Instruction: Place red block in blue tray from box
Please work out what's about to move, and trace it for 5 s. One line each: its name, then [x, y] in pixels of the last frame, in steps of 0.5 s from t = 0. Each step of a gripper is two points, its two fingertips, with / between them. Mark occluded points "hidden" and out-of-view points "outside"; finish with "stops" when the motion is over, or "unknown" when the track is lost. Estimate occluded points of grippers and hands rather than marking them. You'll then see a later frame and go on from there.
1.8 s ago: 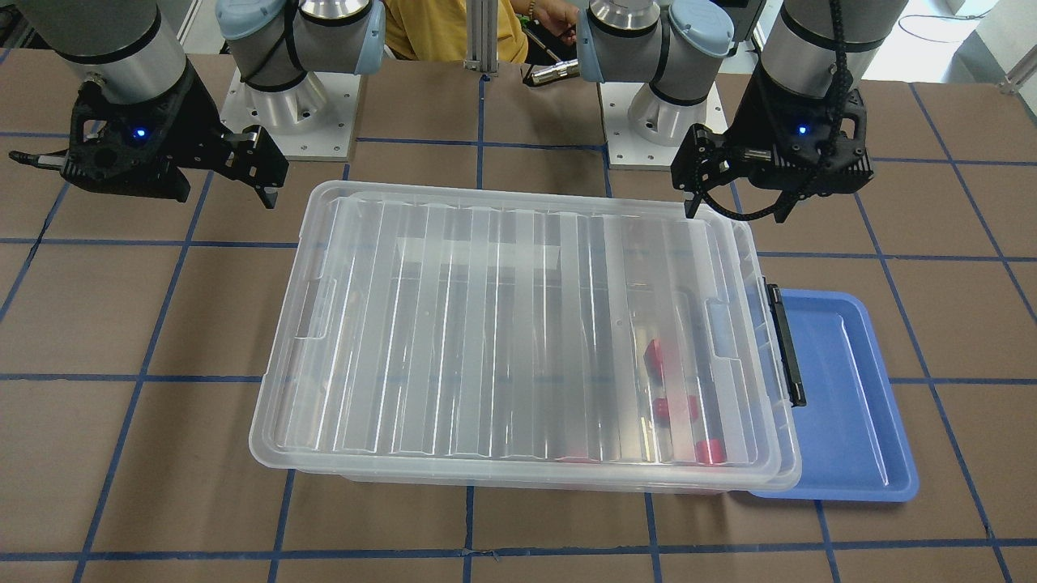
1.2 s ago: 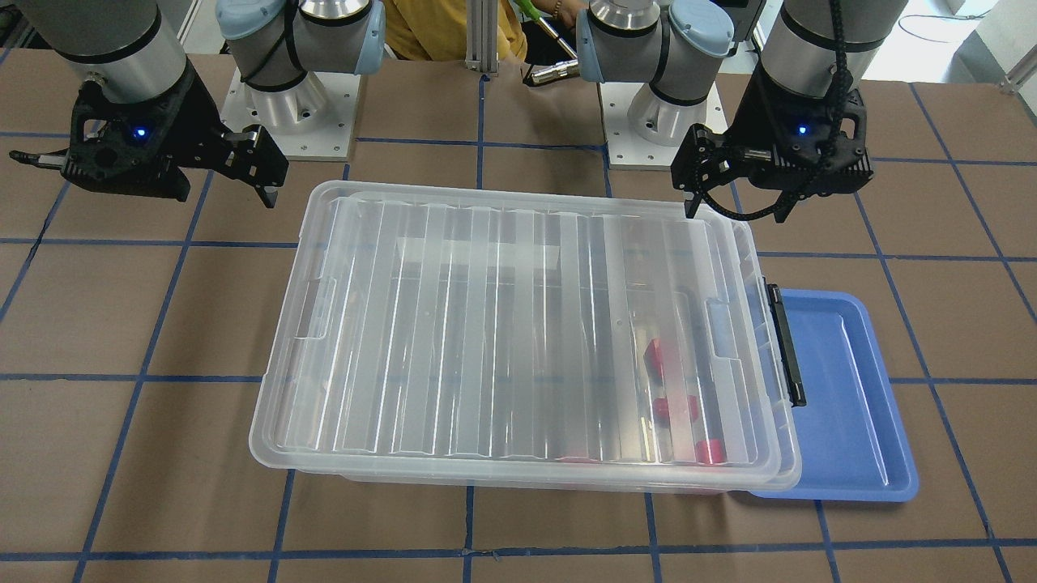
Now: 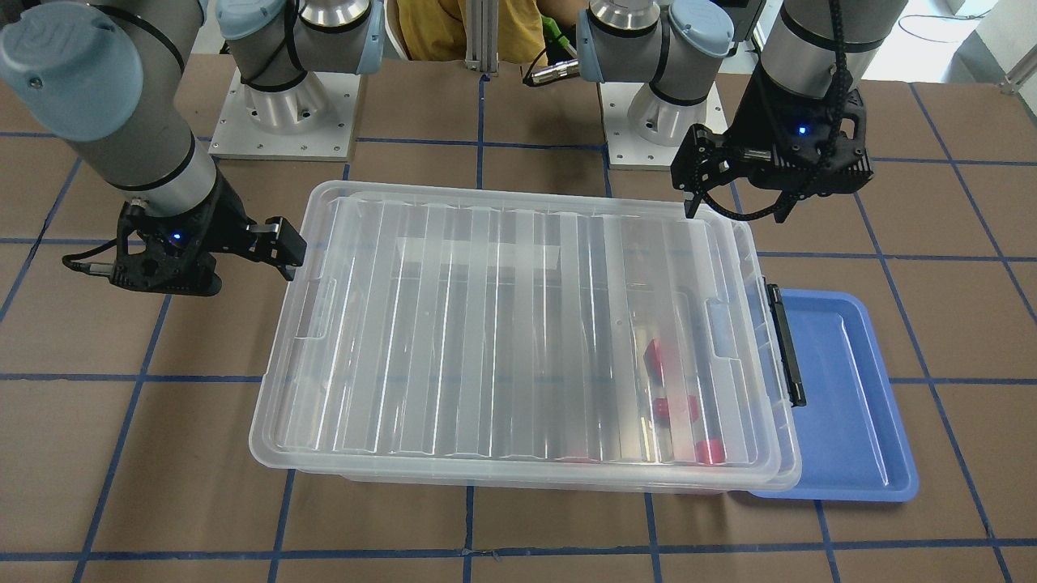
clear plastic box lid: [518, 332] [518, 332] [518, 332] [517, 332] [497, 332] [472, 332] [443, 331] [417, 330] [398, 329] [393, 328] [387, 328]
robot's right gripper: [288, 274]/[215, 269] [295, 300]/[224, 295] [298, 307]/[228, 303] [298, 314]/[230, 310] [285, 316]/[216, 313] [245, 317]/[174, 315] [221, 316]/[148, 316] [196, 315]/[122, 316] [179, 314]/[104, 315] [168, 312]/[92, 316] [166, 312]/[90, 316]

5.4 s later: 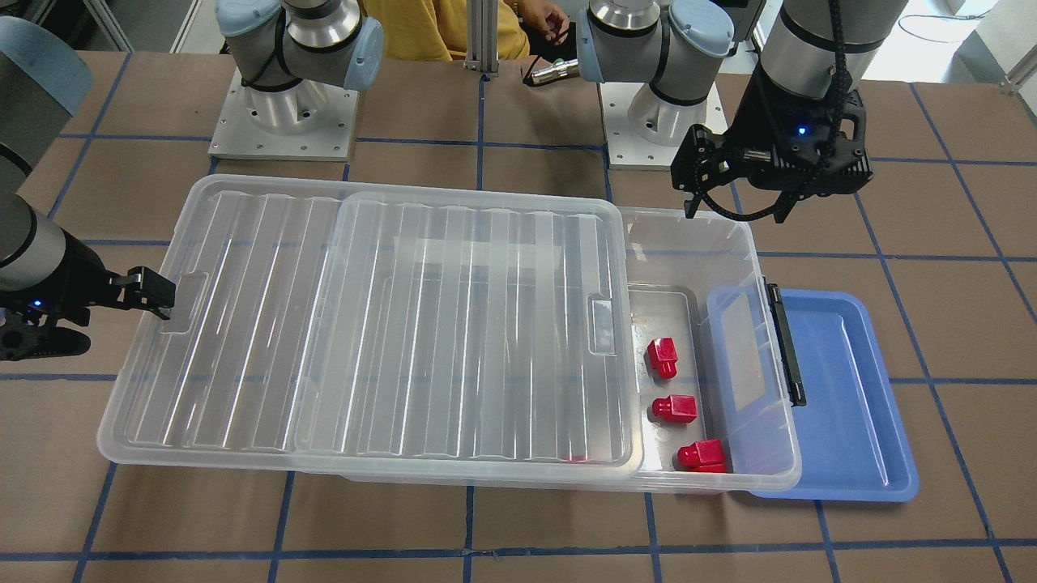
robot's left gripper: [772, 219]/[692, 214] [772, 219]/[692, 214] [772, 219]/[692, 214] [759, 236]/[681, 231] [732, 285]/[662, 279] [710, 327]/[646, 321] [713, 340]/[651, 335] [706, 347]/[646, 344] [701, 353]/[643, 351] [699, 357]/[641, 355] [699, 361]/[642, 359]
robot's right gripper: [164, 311]/[88, 316] [157, 310]/[82, 314] [150, 301]/[72, 303] [162, 249]/[79, 248] [217, 236]/[137, 231] [242, 220]/[163, 215] [247, 219]/[170, 214] [246, 198]/[170, 187] [253, 193]/[176, 183] stops

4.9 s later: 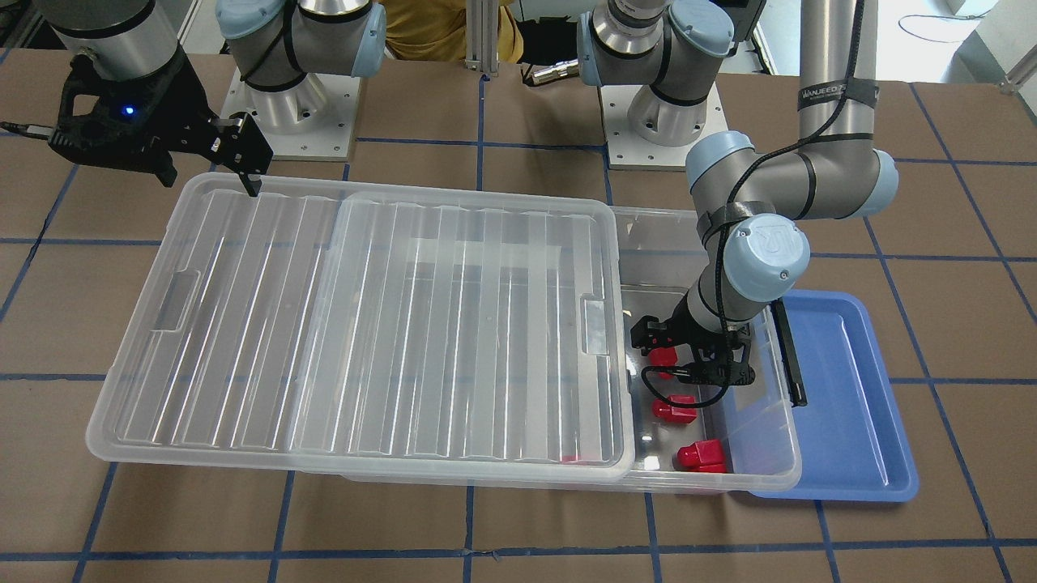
red block: [661, 356] [664, 358] [663, 358] [668, 356] [691, 351] [781, 338] [855, 332] [840, 353] [825, 374] [817, 385] [817, 385]
robot's left gripper: [698, 361]/[642, 359] [688, 361]/[634, 359] [681, 359]/[630, 357] [666, 363]/[646, 363] [688, 354]/[667, 353] [755, 318]/[729, 317] [874, 332]/[849, 328] [861, 380]/[839, 375] [843, 391]/[821, 386] [884, 384]/[824, 374] [882, 335]/[814, 326]
robot's right gripper: [253, 192]/[176, 182] [257, 187]/[179, 178] [261, 186]/[184, 177] [262, 186]/[184, 177] [262, 186]/[185, 177] [262, 186]/[185, 177] [262, 187]/[185, 177] [255, 199]/[179, 189] [207, 233]/[131, 221] [139, 271]/[60, 263] [117, 285]/[39, 278]

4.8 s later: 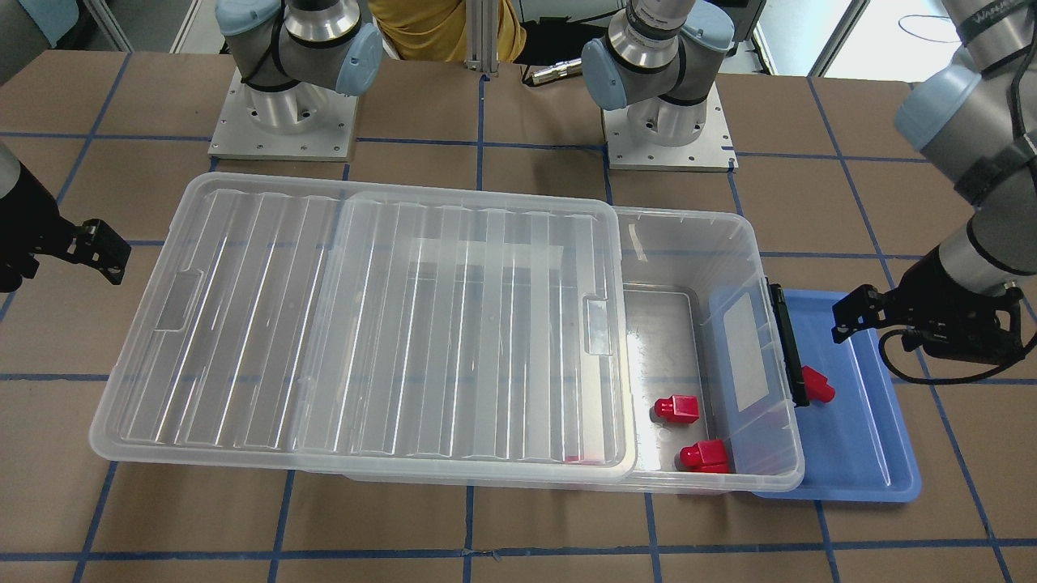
clear plastic box lid: [378, 327] [378, 327] [378, 327] [389, 327] [431, 329] [481, 330] [505, 330] [521, 330] stops
robot's left gripper: [895, 356]/[832, 347] [810, 300]/[734, 290] [733, 240]/[655, 230] [753, 225]/[673, 217] [776, 224]/[696, 218] stops
robot's right gripper: [116, 277]/[36, 270] [122, 296]/[46, 290] [132, 306]/[56, 301] [149, 310]/[75, 306] [189, 315]/[115, 313] [243, 315]/[171, 314] [266, 313]/[193, 314] [282, 311]/[210, 314] [282, 316]/[209, 319] [263, 280]/[182, 282] [264, 238]/[184, 231]

